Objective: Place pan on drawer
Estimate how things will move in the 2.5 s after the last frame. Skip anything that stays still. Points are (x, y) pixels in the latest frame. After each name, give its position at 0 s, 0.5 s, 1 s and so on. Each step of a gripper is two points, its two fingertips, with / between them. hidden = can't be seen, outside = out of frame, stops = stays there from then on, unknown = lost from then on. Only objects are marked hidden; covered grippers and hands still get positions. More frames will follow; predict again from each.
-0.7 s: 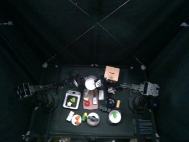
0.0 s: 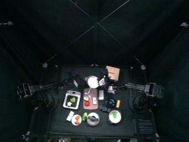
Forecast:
white pan with gray handle: (93, 83) (102, 76) (107, 74) (110, 74) stops
right gripper: (98, 82)/(100, 84) (107, 76)/(108, 77) (111, 74)/(113, 76) (113, 74)/(115, 76) stops

